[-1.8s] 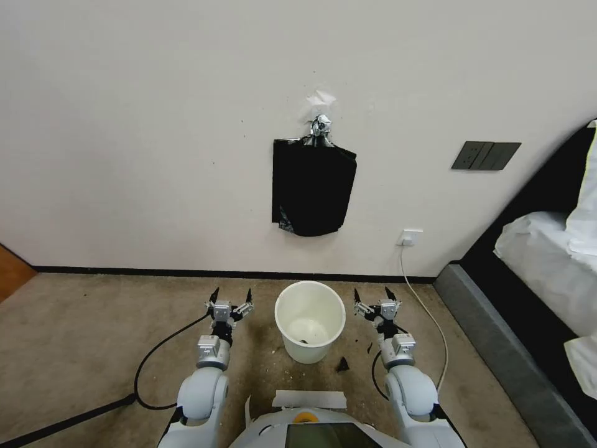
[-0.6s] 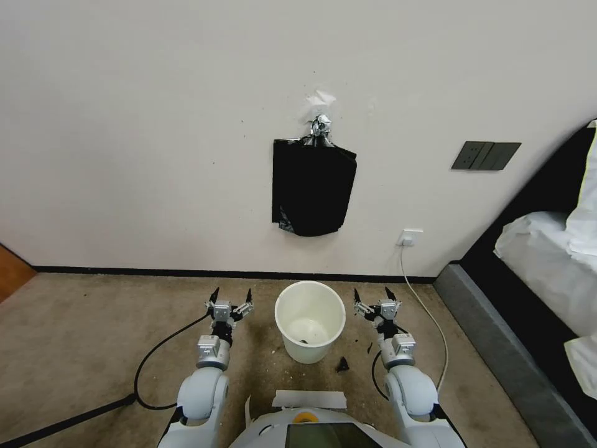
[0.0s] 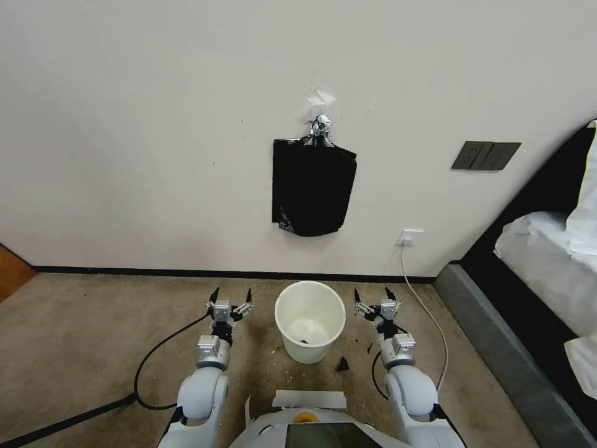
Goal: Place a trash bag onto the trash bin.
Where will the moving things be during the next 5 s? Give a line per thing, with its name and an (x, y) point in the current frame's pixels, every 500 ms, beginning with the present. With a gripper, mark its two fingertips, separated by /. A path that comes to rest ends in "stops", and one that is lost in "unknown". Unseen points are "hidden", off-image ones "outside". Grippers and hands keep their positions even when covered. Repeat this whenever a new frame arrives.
robot's left gripper: (219, 289)/(250, 290) (198, 291)/(234, 289) (204, 294)/(240, 294) (207, 297)/(242, 296) (210, 297)/(245, 297) (202, 297)/(237, 296) (194, 294)/(231, 293) stops
robot's right gripper: (385, 287)/(355, 289) (392, 292)/(359, 293) (400, 300)/(363, 299) (380, 275)/(349, 276) (347, 219)/(323, 218) (324, 173)/(303, 163) (327, 146)/(306, 133) (326, 143)/(307, 130) (319, 139)/(299, 127) (322, 141)/(306, 126) (317, 133)/(308, 123)

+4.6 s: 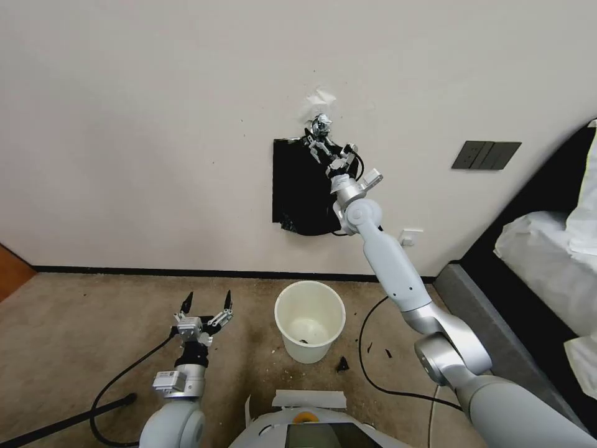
robot's right gripper: (322, 141)/(307, 127) (317, 133)/(308, 124) (316, 131)/(316, 131) (317, 146)/(315, 145) (330, 150)/(318, 143) (327, 145)/(310, 133) (321, 141)/(303, 130) (318, 139)/(304, 129) (316, 136)/(310, 132) (314, 135)/(314, 135) (312, 154)/(312, 154)

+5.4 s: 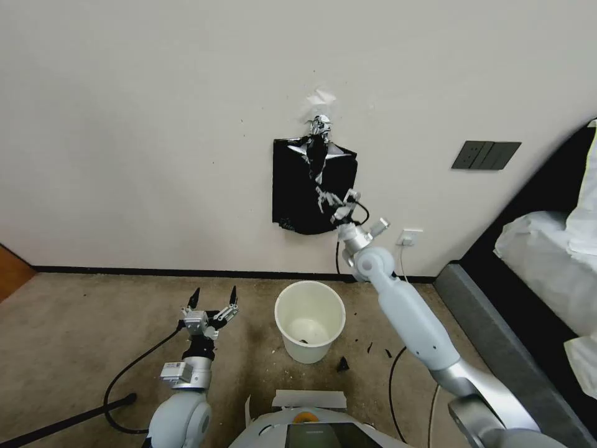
robot's left gripper: (201, 289)/(235, 287) (204, 288)/(239, 286) (207, 287)/(241, 285) (210, 287)/(244, 286) (211, 287)/(245, 286) (211, 286)/(245, 286) (211, 285)/(246, 284) (213, 284)/(247, 284) (215, 285)/(249, 285) (218, 283)/(252, 284) (218, 281)/(252, 281)
robot's right gripper: (313, 182)/(313, 182) (311, 211)/(310, 211) (308, 227)/(308, 227) (304, 244)/(304, 244) (302, 261)/(302, 261) (301, 272)/(301, 272) (305, 269)/(303, 270) (341, 262)/(322, 270) (378, 212)/(343, 235) (348, 190)/(321, 213) (338, 200)/(328, 209)

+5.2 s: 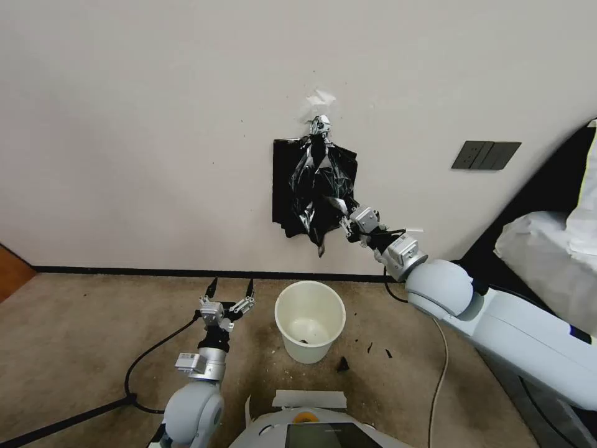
black trash bag: (321, 191) (317, 189) (312, 190) (313, 190) (313, 190) (313, 190) (313, 190) (310, 201) (307, 214) (309, 242) (312, 268)
robot's left gripper: (218, 279)/(252, 279) (228, 253)/(263, 260) (249, 200)/(282, 210) (266, 186)/(299, 201) (278, 185)/(306, 202) (283, 190)/(294, 196) (285, 190)/(285, 190) (275, 199)/(275, 199) (279, 210)/(279, 210) (288, 225)/(288, 225) (287, 250)/(287, 250)
robot's right gripper: (337, 202)/(333, 205) (327, 186)/(327, 187) (321, 184)/(321, 184) (318, 185)/(318, 185) (320, 184)/(320, 184) (320, 183)/(320, 183) (326, 183)/(326, 183) (338, 203)/(338, 203) (337, 218)/(337, 218) (341, 239)/(341, 239) (346, 260)/(345, 261)

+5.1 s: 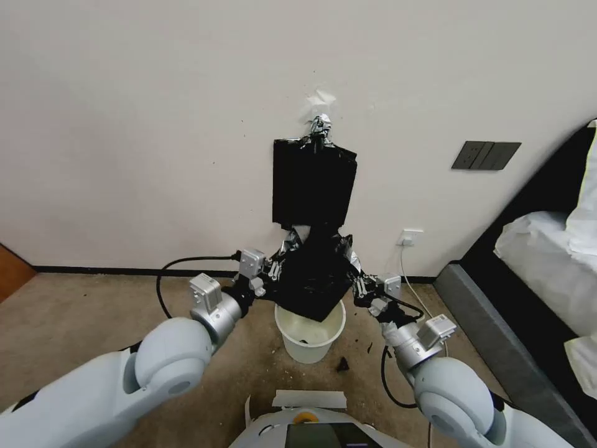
black trash bag: (312, 273) (320, 277) (322, 292) (315, 305) (311, 315) (311, 321) (308, 326) stops
robot's left gripper: (289, 253)/(289, 254) (294, 272)/(295, 272) (290, 280)/(290, 280) (280, 302)/(280, 302) (275, 328)/(275, 328) (276, 339)/(276, 340) (273, 338)/(273, 338) (268, 330)/(269, 330) (260, 334)/(275, 335) (251, 332)/(279, 337) (252, 331)/(278, 340)
robot's right gripper: (348, 262)/(347, 262) (356, 268)/(356, 268) (357, 281)/(357, 281) (347, 306)/(347, 306) (347, 325)/(347, 325) (348, 335)/(348, 335) (345, 335)/(345, 335) (347, 333)/(346, 333) (360, 339)/(344, 336) (372, 343)/(343, 339) (372, 342)/(343, 338)

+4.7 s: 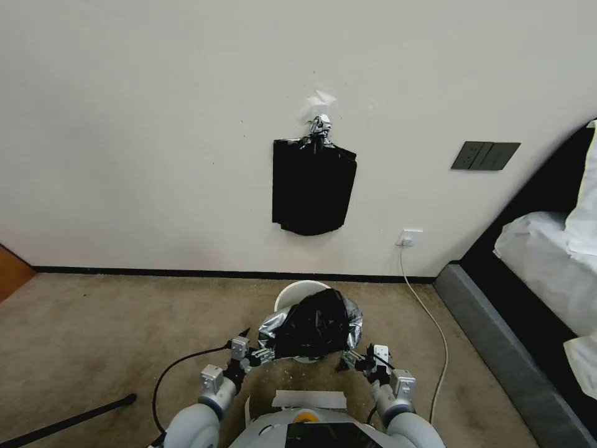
black trash bag: (312, 327) (312, 327) (312, 328) (312, 328) (312, 327) (313, 327) (308, 324) (305, 316) (314, 308) (312, 311) (303, 320)
white trash bin: (310, 320) (310, 320) (310, 320) (310, 320) (310, 320) (310, 320) (307, 316) (310, 306) (321, 302) (321, 310) (314, 319)
robot's left gripper: (249, 330)/(276, 337) (248, 324)/(274, 333) (218, 309)/(251, 313) (214, 310)/(249, 317) (210, 310)/(245, 318) (213, 309)/(248, 316) (213, 307)/(248, 313) (211, 304)/(245, 308) (212, 301)/(246, 303) stops
robot's right gripper: (372, 342)/(343, 339) (376, 334)/(345, 333) (353, 273)/(330, 280) (325, 266)/(310, 280) (314, 275)/(302, 290) (312, 280)/(305, 289) (309, 283)/(308, 284) (321, 277)/(320, 277) (348, 281)/(347, 281) (347, 300)/(345, 299) (338, 310)/(336, 310)

